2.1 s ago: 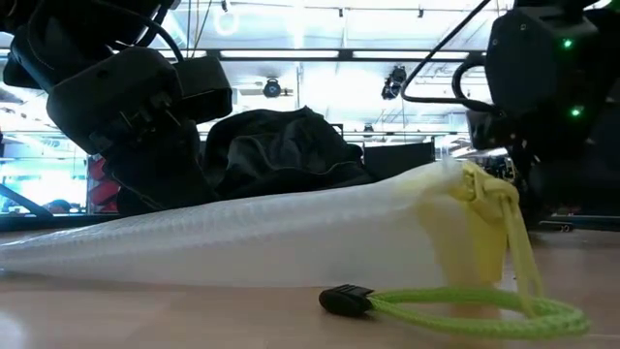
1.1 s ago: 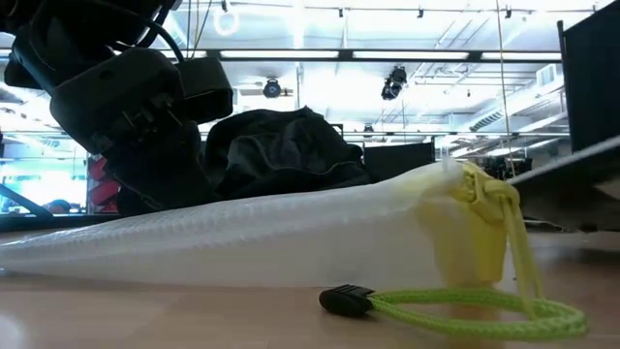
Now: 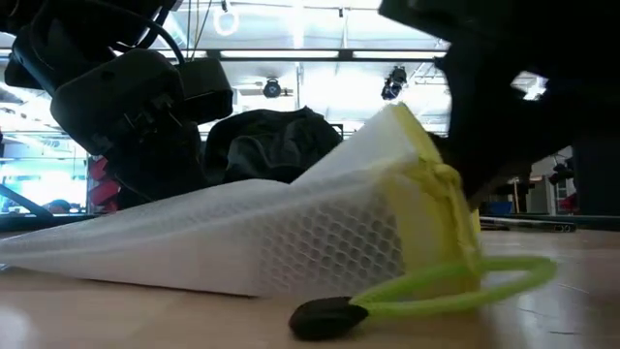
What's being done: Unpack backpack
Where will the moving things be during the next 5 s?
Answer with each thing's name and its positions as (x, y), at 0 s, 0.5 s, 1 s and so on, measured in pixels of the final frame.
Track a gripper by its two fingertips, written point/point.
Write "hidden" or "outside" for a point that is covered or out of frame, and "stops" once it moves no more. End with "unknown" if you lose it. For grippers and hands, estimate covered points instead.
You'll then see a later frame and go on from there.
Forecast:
white mesh pouch with yellow zipper: (281, 225) (281, 225) (278, 228) (276, 231) (276, 231) (276, 231) (276, 231) (276, 231) (276, 232) (276, 237) (276, 244)
left gripper: (223, 223)/(201, 227) (220, 222)/(195, 226) (232, 204)/(211, 206) (268, 126)/(221, 127) (302, 57)/(238, 62) (316, 91)/(280, 127) (307, 112)/(269, 156) (319, 115)/(286, 159) (325, 158)/(289, 222) (334, 213)/(300, 303) (362, 238)/(347, 337)
right gripper: (450, 199)/(463, 208) (444, 189)/(455, 220) (449, 176)/(480, 221) (508, 119)/(567, 145) outside outside outside outside (511, 155)/(552, 264) (507, 212)/(561, 281) (492, 302)/(557, 300)

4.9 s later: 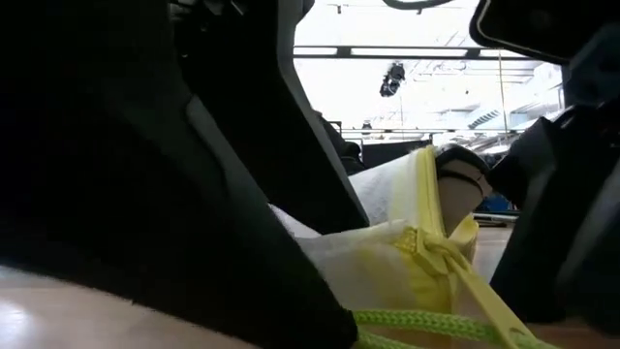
white mesh pouch with yellow zipper: (276, 244) (276, 244) (276, 238) (275, 223) (274, 206) (286, 200) (317, 231) (327, 234) (324, 233) (325, 230) (347, 217)
black and grey computer mouse: (407, 215) (403, 215) (394, 214) (385, 216) (377, 220) (379, 226) (406, 241) (421, 244) (420, 244) (417, 244) (416, 241)
left gripper: (360, 237)/(344, 339) (358, 242)/(349, 295) (370, 230)/(363, 270) (385, 195)/(374, 228) (400, 155)/(386, 182) (405, 122)/(391, 147) (360, 112)/(345, 142) (421, 112)/(404, 137) (486, 154)/(478, 189) (453, 209)/(477, 275) (445, 210)/(452, 254)
right gripper: (499, 305)/(576, 310) (479, 293)/(534, 280) (458, 252)/(486, 271) (455, 225)/(475, 254) (457, 208)/(471, 240) (475, 219)/(480, 259) (557, 263)/(581, 297) (576, 267)/(598, 302) (573, 266)/(594, 301) (574, 255)/(594, 283) (580, 222)/(616, 236)

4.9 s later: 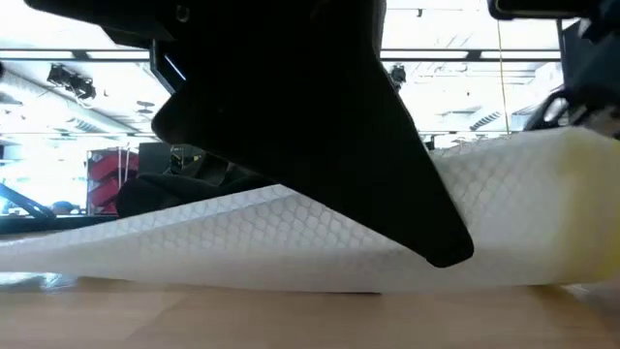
white mesh pouch with yellow zipper: (347, 221) (349, 202) (344, 180) (325, 182) (320, 189) (322, 189) (326, 185) (325, 170) (312, 185) (320, 199) (334, 213)
black and grey computer mouse: (417, 242) (412, 238) (397, 223) (378, 223) (378, 252) (387, 252) (392, 250) (388, 238) (400, 245) (418, 254) hidden
left gripper: (446, 213)/(455, 260) (441, 199)/(438, 231) (411, 174)/(401, 201) (420, 163)/(407, 191) (417, 163)/(405, 193) (424, 157)/(415, 185) (432, 154)/(423, 180) (439, 133)/(427, 160) (438, 122)/(423, 153) (462, 117)/(446, 152) (549, 124)/(542, 149)
right gripper: (576, 228)/(615, 242) (596, 199)/(618, 208) (586, 184)/(618, 194) (513, 174)/(591, 184) (552, 184)/(618, 199) (586, 215)/(618, 247) (558, 234)/(551, 271) (529, 245)/(520, 274) (546, 247)/(553, 266) (569, 247)/(583, 262) (579, 247)/(593, 262)

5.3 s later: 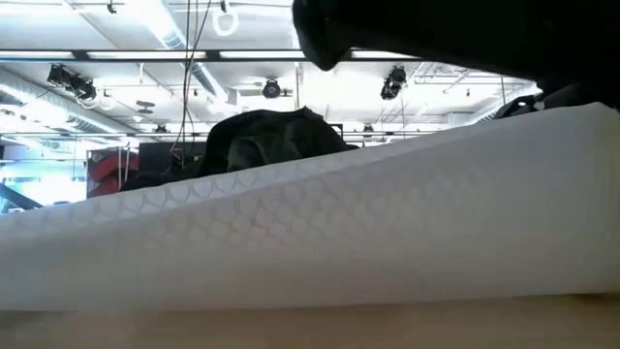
white mesh pouch with yellow zipper: (339, 225) (339, 225) (337, 227) (331, 229) (325, 231) (295, 155) (237, 170) (219, 158) (212, 149) (218, 147) (179, 92)
black and grey computer mouse: hidden hidden hidden hidden hidden (417, 247) (392, 242) (368, 224) (351, 212) (344, 213) (286, 107)
left gripper: (618, 131)/(618, 145) (618, 145)/(618, 160) (618, 160)/(601, 170) (597, 163)/(577, 176) (573, 167)/(554, 182) outside outside outside outside outside outside
right gripper: (581, 247)/(596, 262) (581, 247)/(596, 262) (581, 242)/(593, 254) (579, 240)/(590, 251) (576, 238)/(587, 248) (544, 252)/(552, 258) (542, 225)/(556, 230) (526, 204)/(536, 209) (503, 184)/(527, 197) (484, 206)/(504, 258) (386, 89)/(382, 99)

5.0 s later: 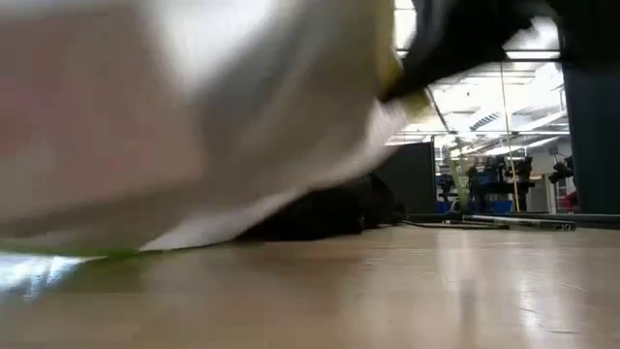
white mesh pouch with yellow zipper: (179, 92) (189, 15) (216, 57) (232, 97) (241, 127) (262, 147) (262, 147) (262, 147) (256, 146) (267, 157) (271, 161)
black and grey computer mouse: (286, 107) hidden hidden (291, 137) (304, 146) (318, 163) (316, 163) (315, 163) (308, 157) (316, 171) hidden
black backpack: (266, 184) (266, 184) (266, 184) (266, 184) (267, 185) (268, 186) (268, 185) (268, 184) (274, 165) (283, 159) (290, 158)
left gripper: outside outside outside outside (286, 70)/(279, 74) (312, 109)/(300, 114) (305, 116)/(294, 120) (298, 124)/(289, 126) (276, 103)/(264, 108) (291, 124)/(279, 127) (294, 98)/(276, 100)
right gripper: (386, 89)/(382, 99) outside outside (324, 110)/(328, 115) (335, 117)/(341, 122) (332, 94)/(340, 101) (330, 115)/(339, 120) (327, 136)/(337, 140) (330, 84)/(338, 88) (334, 65)/(340, 70) (334, 67)/(341, 72)

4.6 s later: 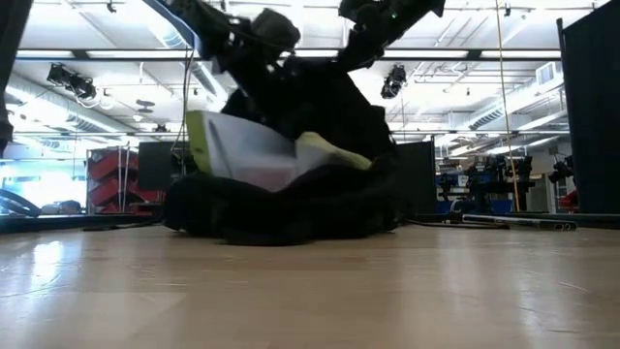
white mesh pouch with yellow zipper: (271, 161) (271, 161) (254, 170) (254, 170) (252, 178) (252, 178) (251, 180) (251, 178) (250, 145) (232, 87) hidden
black backpack: (286, 160) (291, 157) (286, 150) (286, 150) (288, 151) (292, 151) (293, 151) (293, 150) (292, 138) (284, 105) (305, 97)
left gripper: (298, 134)/(287, 136) (293, 89)/(273, 91) (263, 50)/(244, 52) (230, 138)/(210, 132) (247, 195)/(228, 197) (260, 197)/(242, 201) (261, 207)/(243, 210) (260, 207)/(243, 209) (263, 147)/(248, 151) (262, 39)/(247, 43) outside
right gripper: (334, 66)/(341, 71) (334, 68)/(341, 73) (335, 71)/(342, 76) (336, 72)/(343, 76) (337, 73)/(344, 77) (339, 74)/(346, 79) (339, 75)/(346, 80) (339, 75)/(345, 80) (338, 65)/(345, 70) (344, 24)/(351, 29) outside

